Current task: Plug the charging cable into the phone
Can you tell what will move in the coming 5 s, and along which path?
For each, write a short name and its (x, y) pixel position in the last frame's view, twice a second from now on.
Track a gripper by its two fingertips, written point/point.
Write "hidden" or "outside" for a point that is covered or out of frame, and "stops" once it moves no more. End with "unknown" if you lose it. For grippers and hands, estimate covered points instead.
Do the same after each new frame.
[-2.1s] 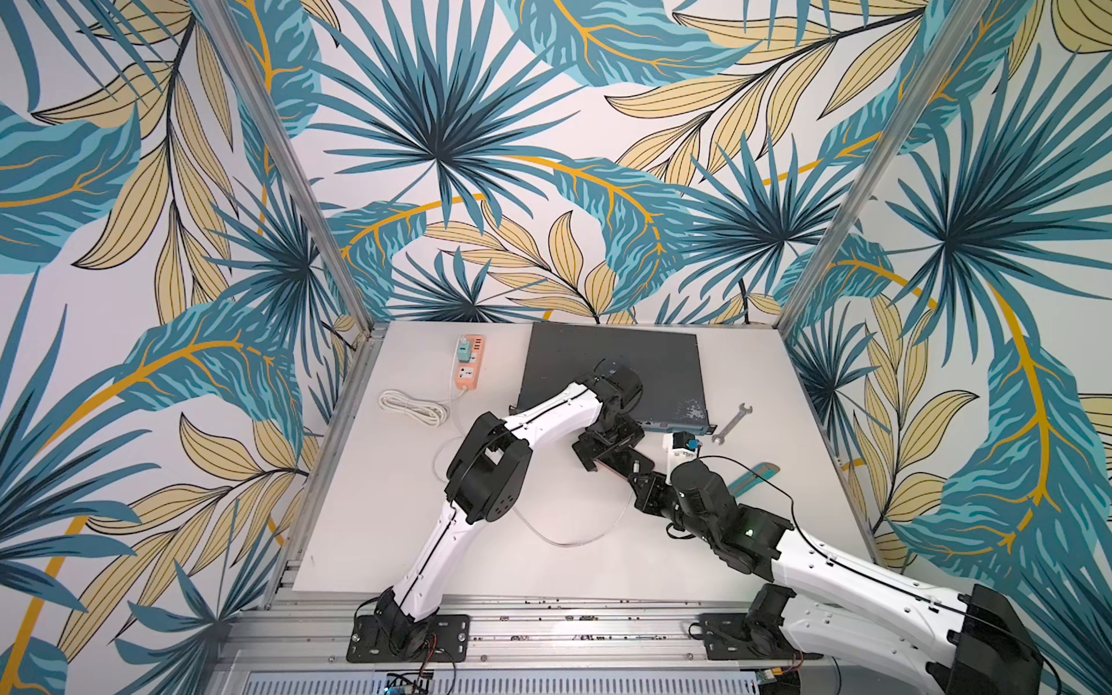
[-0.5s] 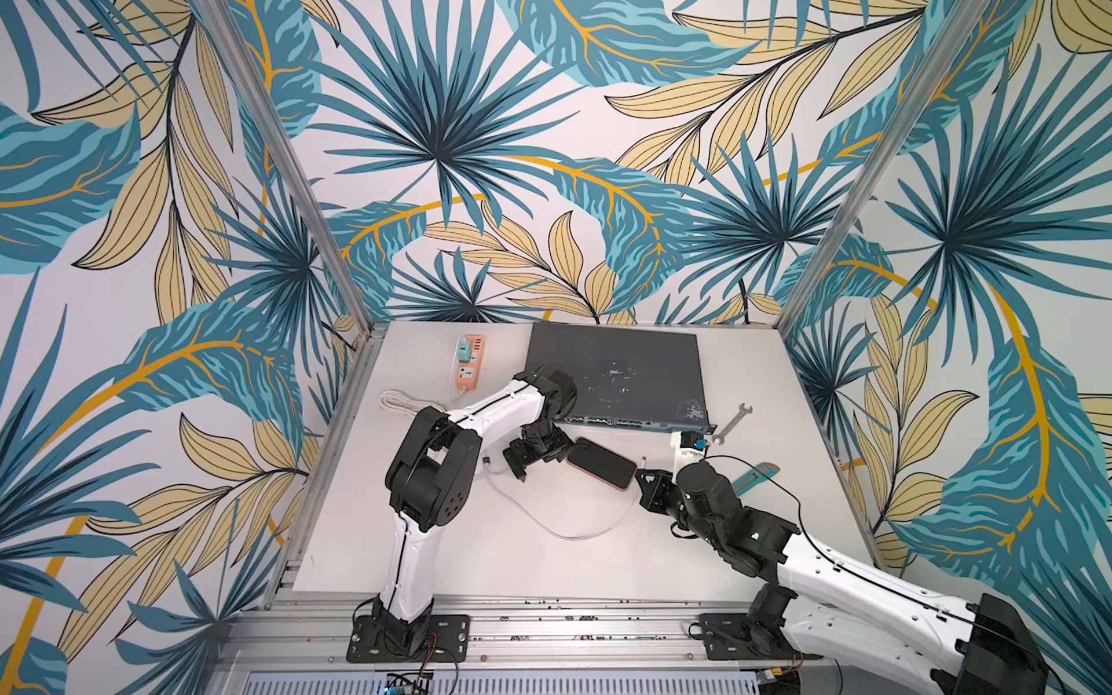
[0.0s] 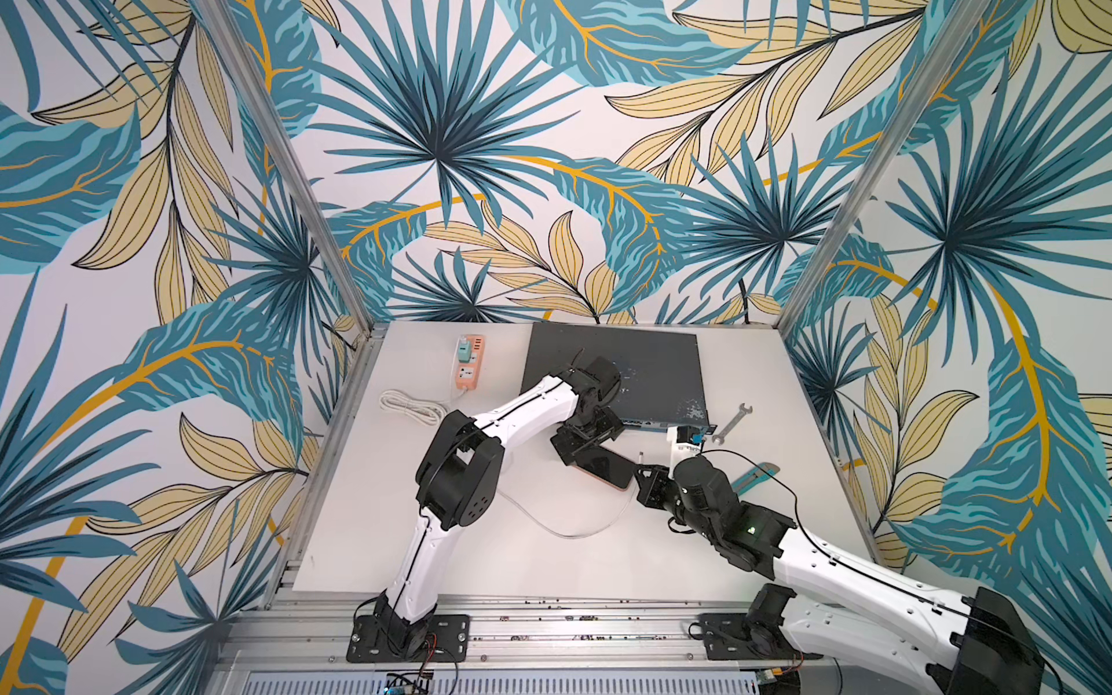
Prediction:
black smartphone: (605, 464) (605, 464) (605, 464) (605, 464) (605, 464) (606, 464) (605, 463) (594, 458) (568, 464) (550, 470) (553, 467)
robot's left gripper: (576, 462)/(612, 439) (584, 469)/(615, 442) (585, 478)/(614, 450) (583, 478)/(608, 447) (578, 474)/(599, 443) (586, 475)/(608, 443) (587, 474)/(603, 448) (575, 453)/(576, 453) (549, 470)/(549, 470) (497, 508)/(523, 488) (516, 488)/(547, 456)
robot's right gripper: (635, 468)/(637, 468) (639, 465)/(641, 465) (643, 462)/(646, 463) (646, 465)/(648, 465) (648, 463)/(651, 464) (653, 462)/(655, 462) (658, 467)/(660, 467) (646, 455)/(649, 456) (640, 441)/(643, 441) (630, 439)/(632, 439) (628, 433)/(630, 434)

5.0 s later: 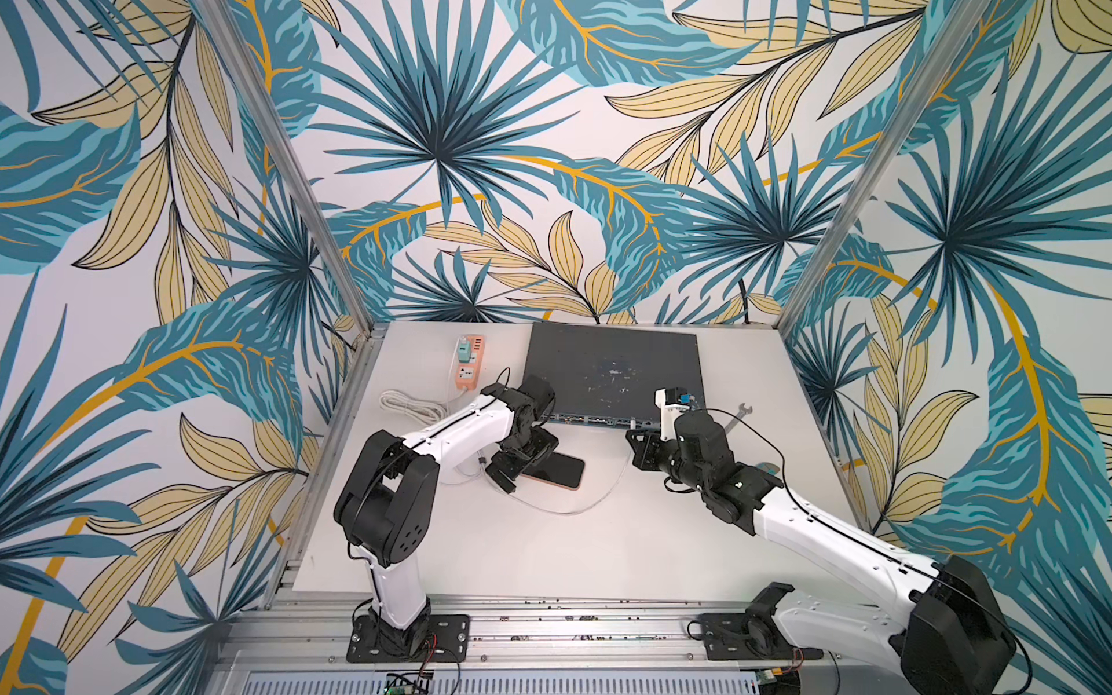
black smartphone: (553, 467) (554, 467) (554, 467) (554, 467) (554, 467) (554, 467) (551, 466) (543, 464) (541, 455) (524, 447) (506, 441)
robot's left gripper: (514, 490)/(545, 458) (532, 492)/(554, 456) (537, 488)/(556, 451) (531, 485)/(550, 450) (532, 486)/(548, 451) (536, 482)/(548, 448) (535, 478)/(545, 451) (524, 474)/(539, 448) (523, 463)/(539, 436) (509, 455)/(525, 427) (486, 452)/(503, 423)
robot's right gripper: (627, 434)/(630, 434) (631, 433)/(633, 434) (633, 437)/(636, 437) (634, 441)/(637, 441) (637, 442)/(640, 443) (641, 442)/(643, 443) (644, 441)/(647, 441) (631, 443)/(633, 444) (620, 439)/(623, 439) (605, 444)/(607, 442) (576, 453)/(578, 450)

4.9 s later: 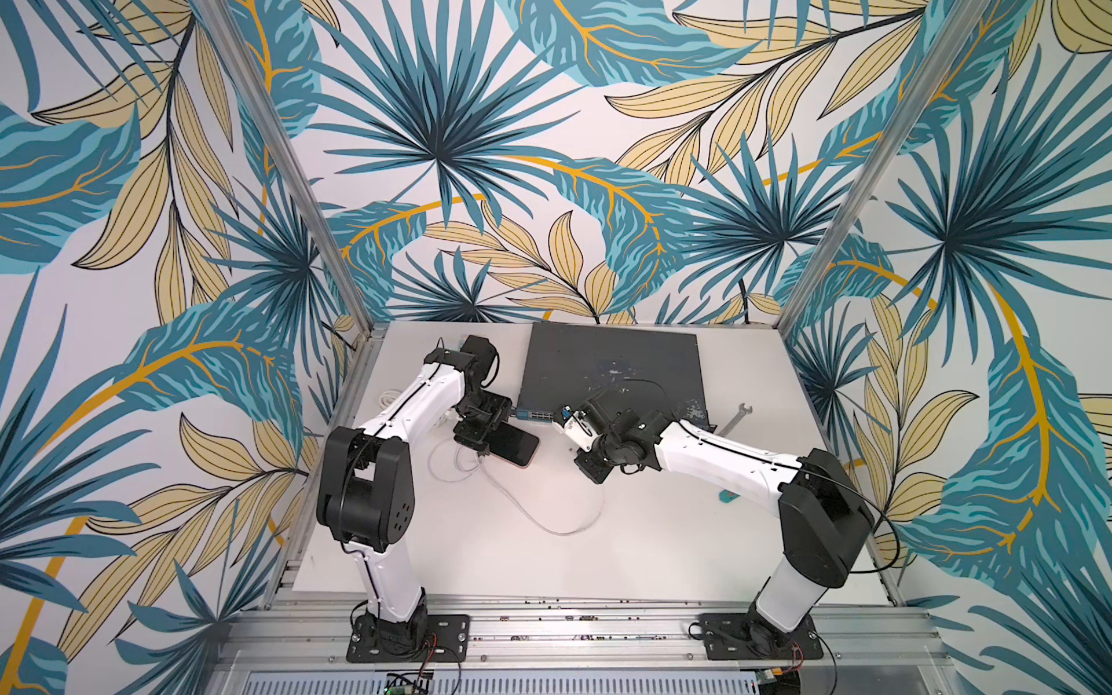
robot's right gripper: (580, 460)/(582, 458) (561, 450)/(563, 447) (543, 453)/(545, 451) (538, 463)/(539, 460) stops

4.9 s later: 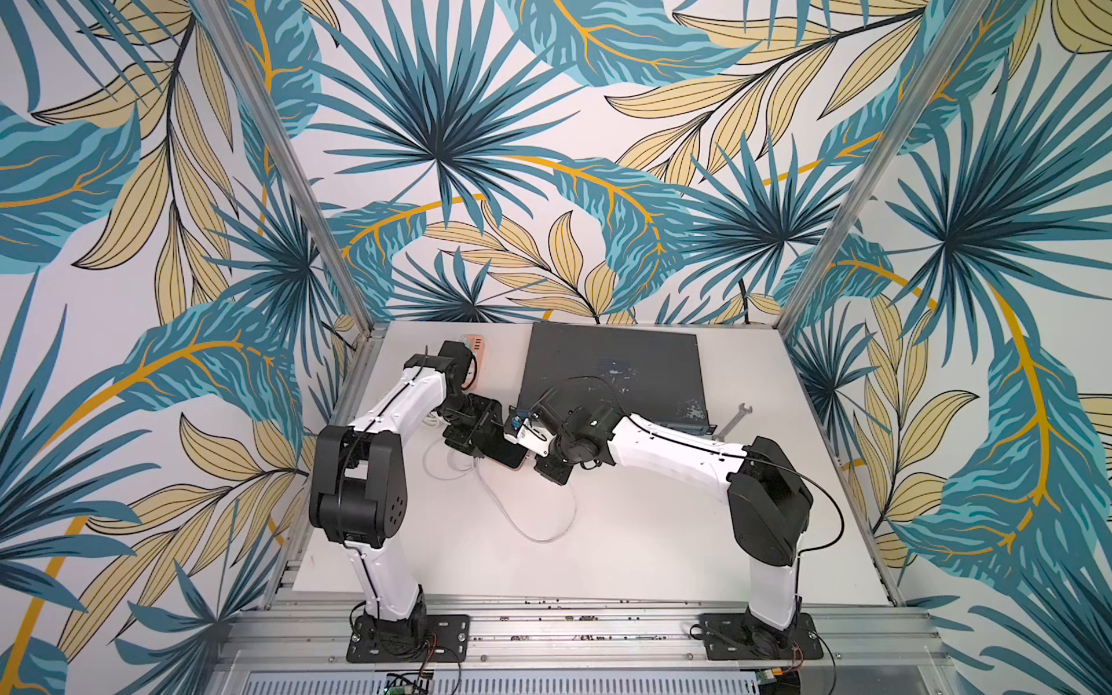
black smartphone: (499, 445) (500, 444) (500, 443) (502, 442) (503, 440) (506, 438) (511, 437) (517, 436) (523, 436) (530, 436) (550, 446)
robot's left gripper: (485, 455)/(502, 426) (485, 453)/(502, 425) (487, 450)/(504, 422) (486, 448)/(503, 420) (488, 446)/(507, 419) (494, 444)/(511, 416) (497, 443)/(513, 415) (504, 448)/(520, 419) (508, 443)/(528, 416) (509, 439)/(534, 416) (534, 442)/(564, 427)
robot's right gripper: (539, 465)/(540, 462) (540, 466)/(542, 463) (540, 462)/(542, 459) (538, 460)/(540, 458) (538, 459)/(540, 456) (542, 455)/(543, 452) (540, 457)/(546, 445) (524, 454)/(549, 419) (530, 397)/(564, 371) (572, 383)/(606, 373) (613, 390)/(645, 389)

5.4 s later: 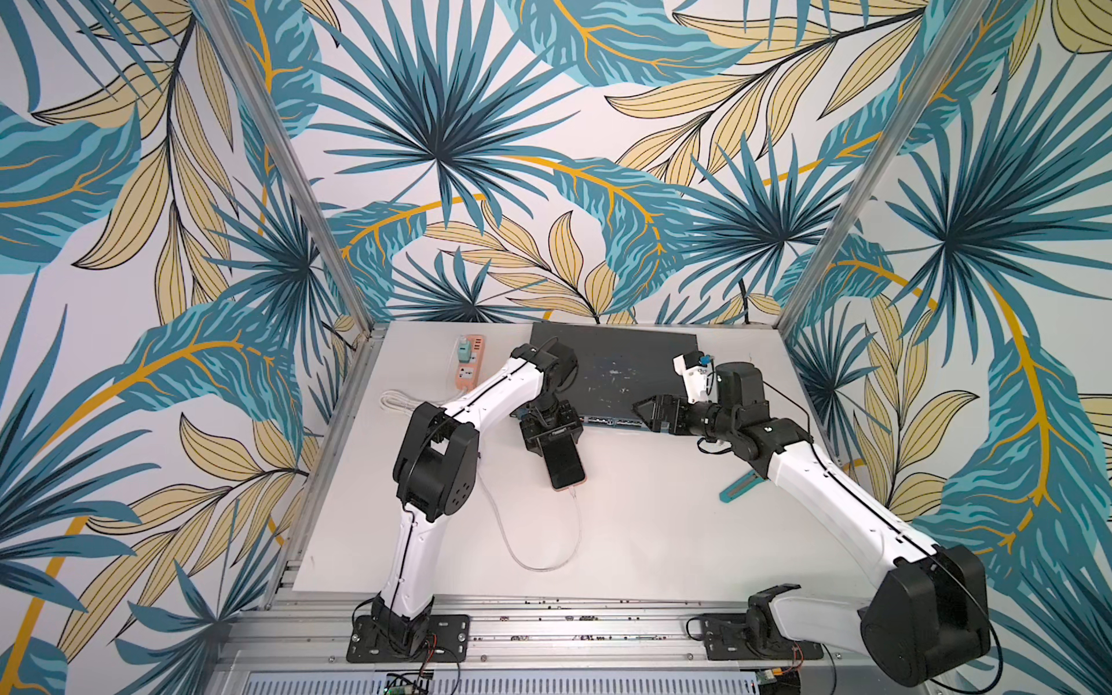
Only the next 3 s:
robot's left gripper: (545, 454)/(576, 442) (556, 465)/(588, 458) (556, 470)/(588, 465) (552, 466)/(593, 459) (463, 407)/(509, 398) (392, 432)/(439, 423) (409, 415)/(453, 413)
robot's right gripper: (633, 407)/(663, 409) (646, 420)/(676, 426) (653, 430)/(683, 437) (682, 407)/(714, 418) (723, 409)/(765, 417) stops

